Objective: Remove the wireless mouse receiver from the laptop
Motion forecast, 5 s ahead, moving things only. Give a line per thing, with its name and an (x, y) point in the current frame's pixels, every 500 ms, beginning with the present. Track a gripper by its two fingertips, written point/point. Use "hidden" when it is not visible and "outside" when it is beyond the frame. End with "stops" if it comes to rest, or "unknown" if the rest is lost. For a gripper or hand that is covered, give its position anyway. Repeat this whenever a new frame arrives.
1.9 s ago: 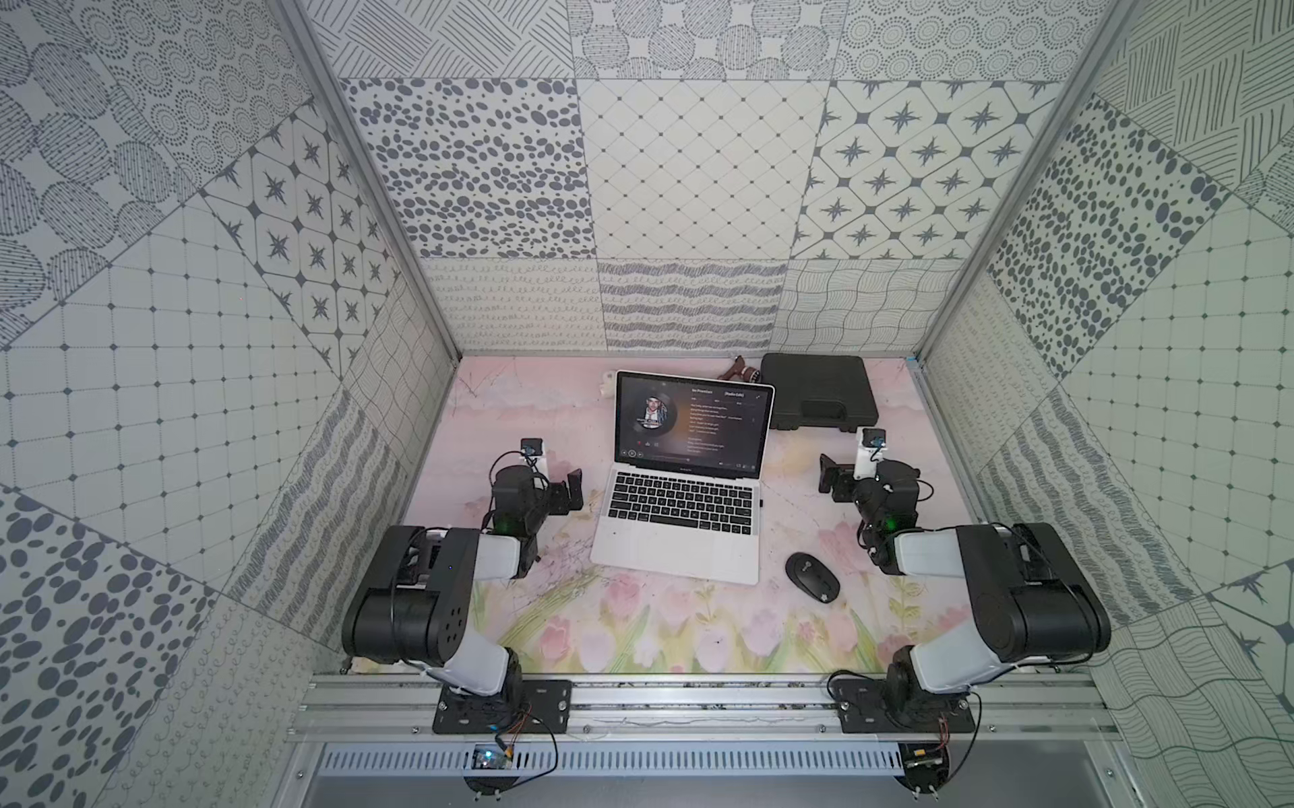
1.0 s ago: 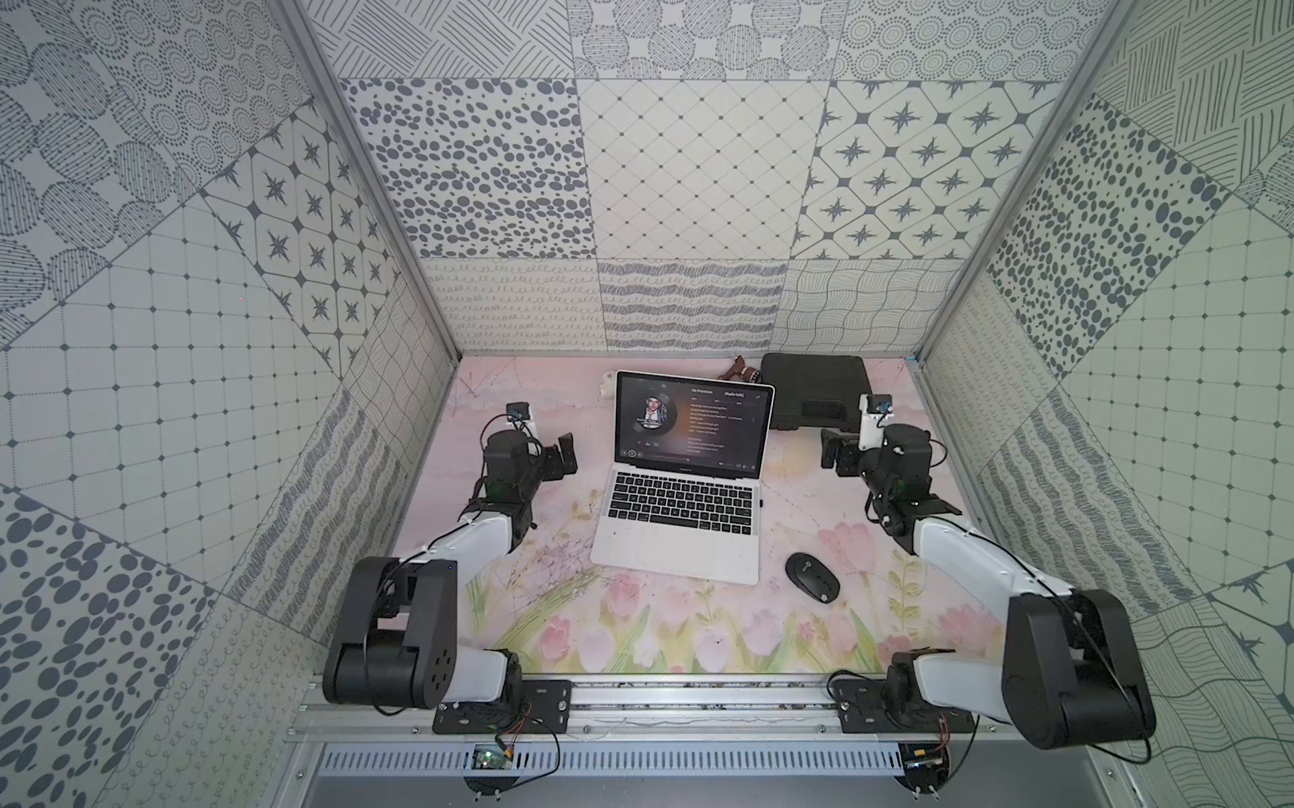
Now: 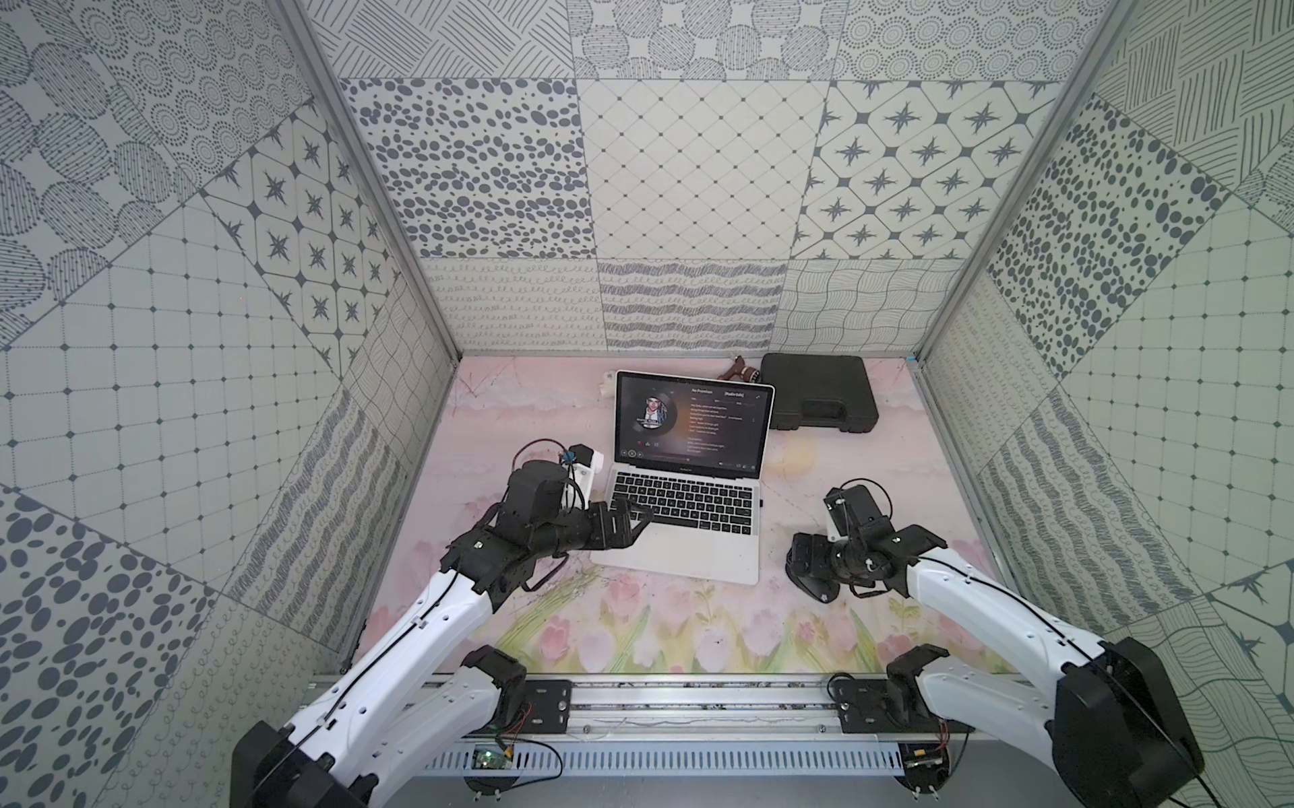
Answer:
black wireless mouse: (813, 578) (813, 578) hidden (780, 539) (722, 546) (700, 546) (693, 545) (688, 537) (695, 524) (701, 525) (709, 486)
left gripper: (629, 543)/(653, 511) (633, 553)/(659, 525) (635, 557)/(659, 529) (648, 540)/(672, 515) (674, 524)/(685, 506) (674, 537)/(683, 520) (676, 548)/(685, 528) (676, 538)/(684, 520) (677, 526)/(687, 506) (677, 523)/(687, 503) (664, 523)/(670, 478)
right gripper: (803, 584)/(795, 549) (799, 608)/(780, 578) (795, 608)/(780, 578) (786, 579)/(771, 547) (731, 580)/(715, 551) (710, 579)/(695, 552) (700, 578)/(687, 551) (698, 586)/(708, 535) (705, 547)/(714, 522) (700, 541)/(710, 519) (713, 504)/(721, 485)

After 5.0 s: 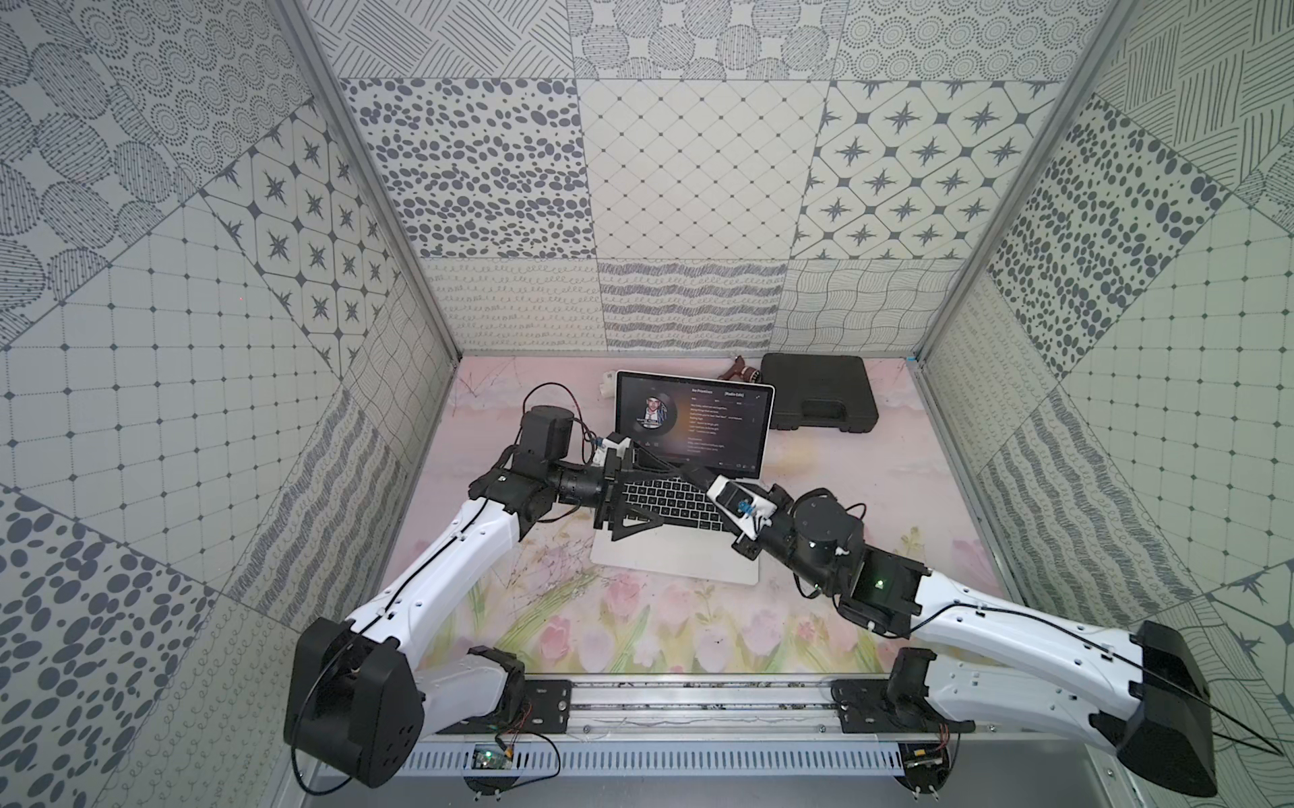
black wireless mouse: (710, 483) (707, 487) (704, 491) (692, 503) (683, 515) (678, 517) (677, 515) (676, 515) (675, 519) (674, 526) (673, 537)
black mouse battery cover: hidden hidden (718, 509) (708, 519) (702, 527) (698, 529) (696, 527) (696, 527) (696, 531) (696, 537) (696, 545)
left gripper: (663, 523)/(669, 477) (657, 510)/(666, 480) (651, 497)/(663, 483) (665, 502)/(676, 487) (673, 515)/(685, 497) (670, 515)/(678, 497) (669, 515)/(677, 497) (669, 515)/(677, 497) (657, 503)/(667, 486) (655, 506)/(665, 492) (661, 521)/(673, 507)
right gripper: (714, 501)/(722, 483) (715, 502)/(722, 484) (716, 503)/(722, 485) (702, 506)/(710, 489) (692, 511)/(698, 495) (699, 500)/(698, 484) (696, 511)/(692, 499) (687, 518)/(684, 506) (685, 524)/(687, 511) (682, 530)/(687, 516) (681, 537)/(685, 523)

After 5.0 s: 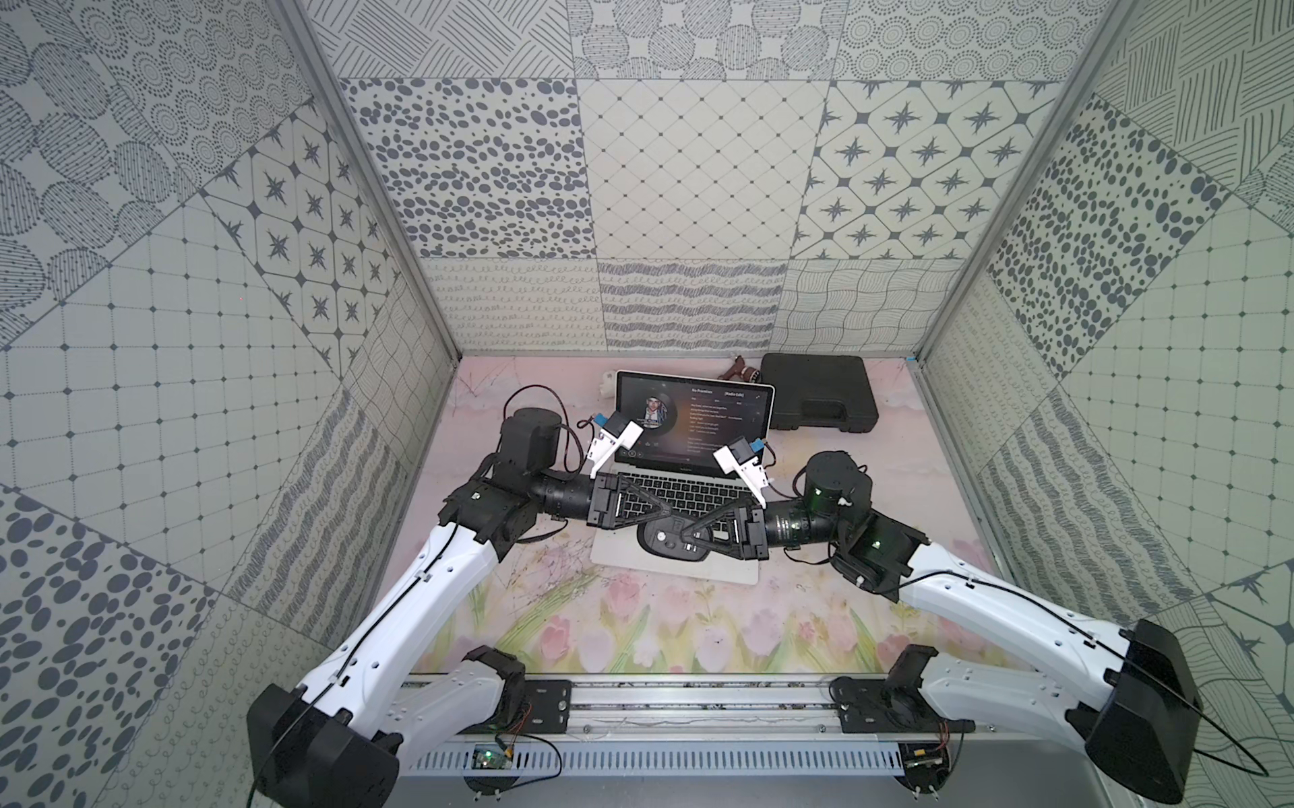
black wireless mouse: (673, 537) (680, 516) (679, 523) (680, 522) (681, 517) (681, 519) (681, 518) (681, 516) (682, 513) (684, 509) (685, 503)
black mouse battery cover: (696, 545) (703, 522) (704, 527) (704, 526) (706, 521) (706, 523) (706, 522) (706, 517) (706, 513) (708, 504) (705, 488)
right gripper: (681, 537)/(685, 523) (685, 518)/(687, 505) (685, 523)/(687, 513) (686, 522)/(688, 512) (687, 519)/(689, 509) (687, 521)/(689, 509) (686, 521)/(688, 509) (680, 522)/(682, 510) (676, 523)/(678, 511) (684, 519)/(686, 507) (700, 514)/(698, 500)

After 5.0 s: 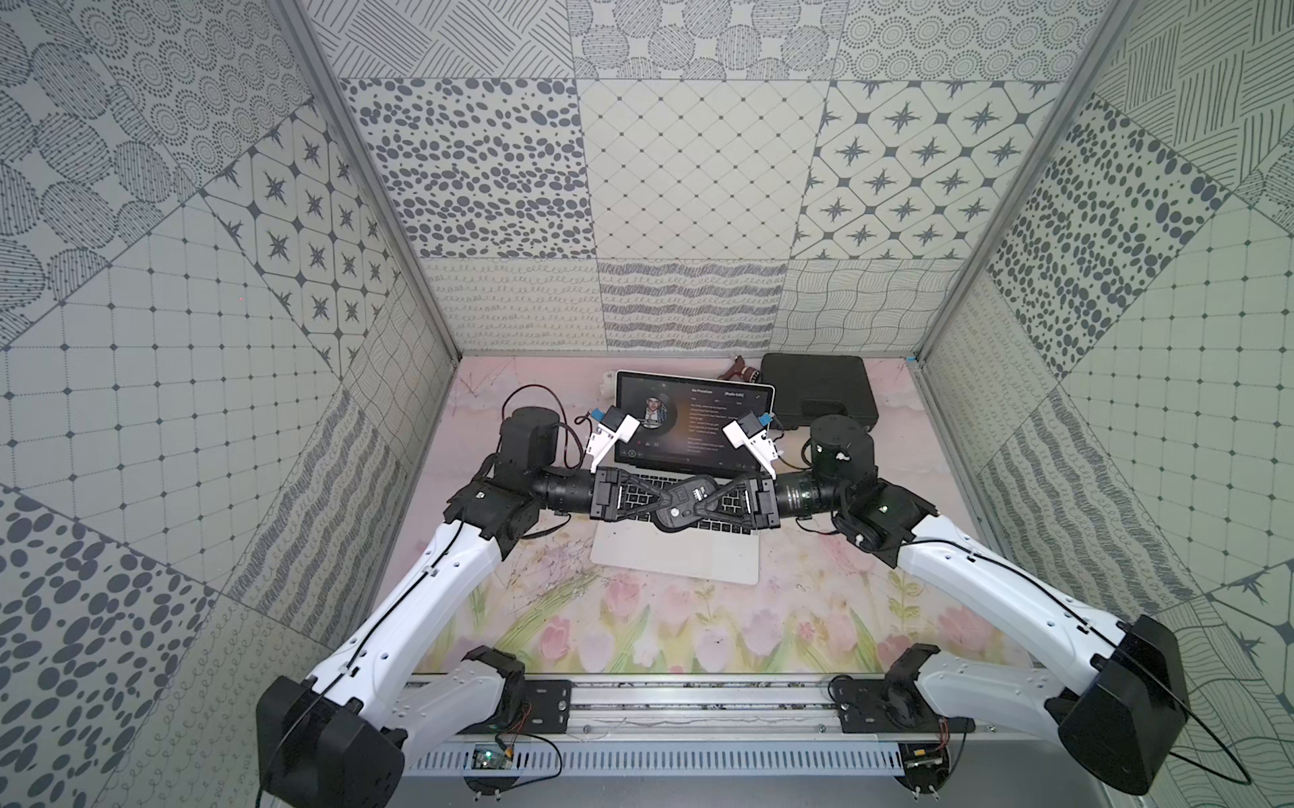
black wireless mouse: (685, 503) (685, 497) (677, 510) (668, 513) (648, 496) (632, 470) (627, 461) (631, 467) (675, 503) (675, 515) (679, 525)
black mouse battery cover: (706, 489) (704, 481) (693, 491) (682, 493) (654, 474) (633, 448) (627, 438) (629, 444) (663, 481) (661, 495) (663, 506)
left gripper: (663, 509)/(673, 499) (671, 515)/(677, 503) (670, 512)/(677, 502) (660, 514)/(667, 499) (639, 506)/(640, 486) (625, 484)/(621, 463) (621, 475)/(615, 454) (633, 463)/(625, 440) (649, 467)/(649, 442) (657, 497)/(669, 485) (663, 508)/(673, 497)
right gripper: (700, 515)/(698, 501) (700, 505)/(700, 493) (691, 515)/(689, 503) (691, 509)/(688, 494) (673, 502)/(672, 484) (651, 492)/(650, 477) (638, 482)/(637, 468) (641, 481)/(641, 467) (687, 511)/(683, 499) stops

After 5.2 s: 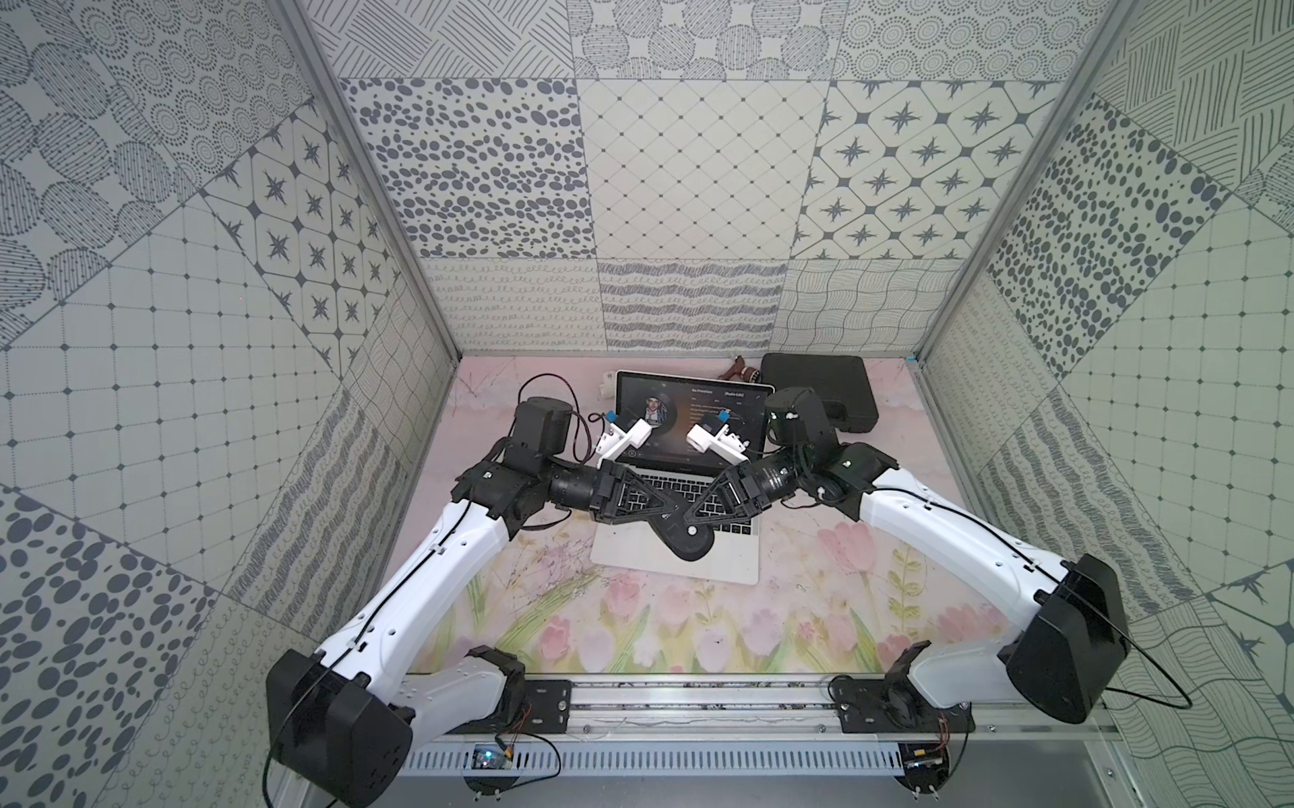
black wireless mouse: (681, 529) (669, 515) (660, 494) (659, 484) (663, 481) (661, 479) (655, 482) (645, 496) (638, 522) (635, 552) (633, 582)
black mouse battery cover: (663, 511) (651, 500) (679, 499) (683, 492) (692, 487) (696, 487) (699, 492) (720, 497) (774, 510) (841, 531) (845, 529)
left gripper: (665, 513)/(675, 503) (660, 510)/(665, 494) (652, 497)/(653, 479) (651, 488)/(651, 470) (653, 484)/(653, 466) (652, 483)/(652, 465) (649, 487)/(649, 468) (643, 501)/(646, 483) (636, 528)/(641, 509) (628, 560)/(633, 539) (623, 590)/(629, 570)
right gripper: (687, 523)/(683, 511) (677, 512)/(674, 500) (665, 506)/(665, 492) (661, 502)/(660, 487) (682, 499)/(681, 485) (688, 498)/(688, 484) (694, 501)/(695, 487) (716, 505)/(719, 490) (769, 516)/(774, 503) (833, 535)/(848, 528) (800, 536)/(850, 534)

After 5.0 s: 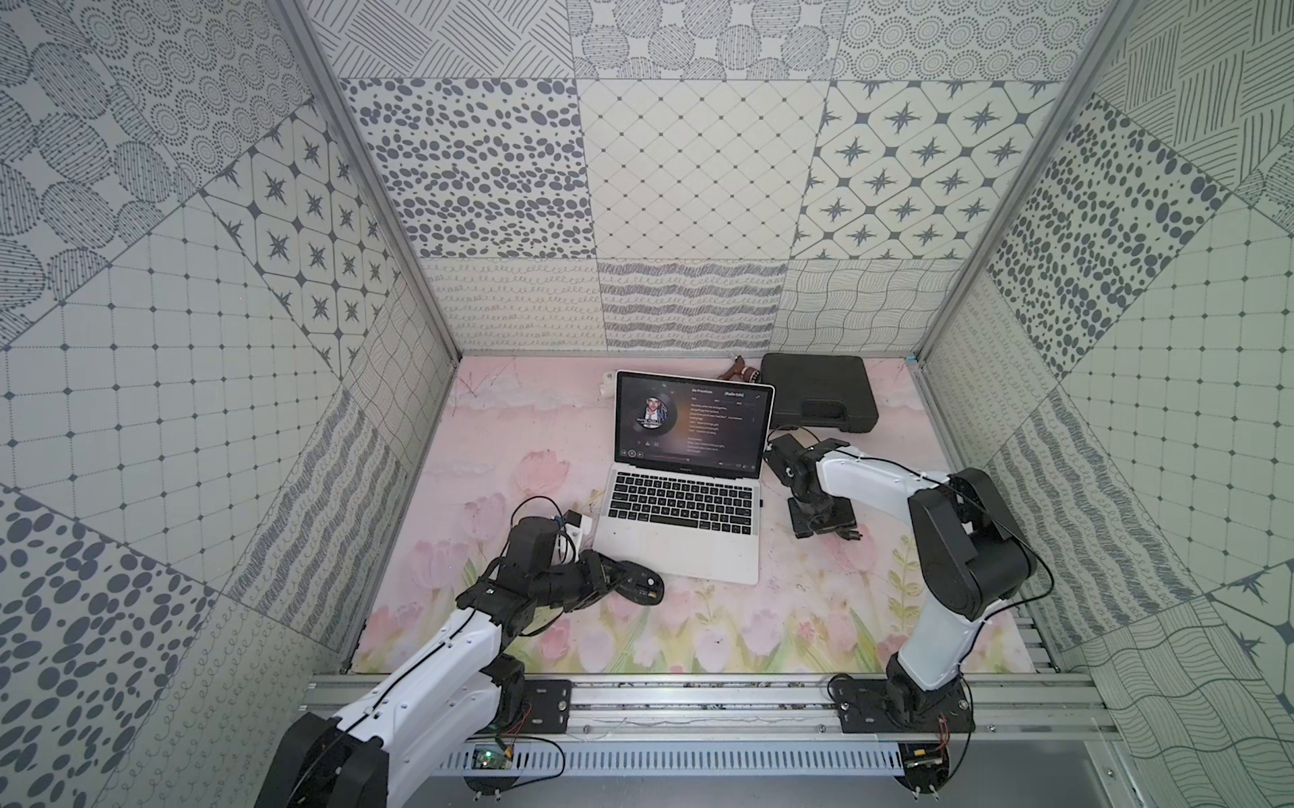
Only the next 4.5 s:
black wireless mouse: (633, 582) (639, 588) (638, 598) (641, 606) stops
left gripper: (623, 590)/(629, 570) (625, 596)/(633, 576) (625, 606)/(635, 584) (626, 614)/(639, 589) (622, 602)/(637, 574) (613, 565)/(628, 541) (605, 529)/(618, 507) (602, 503)/(613, 484) (605, 492)/(614, 476) (608, 481)/(614, 468)
right gripper: (801, 535)/(855, 535) (791, 541)/(778, 515) (789, 541)/(766, 521) (790, 540)/(766, 524) (786, 532)/(763, 518) (778, 525)/(764, 512) (771, 518)/(766, 505) stops

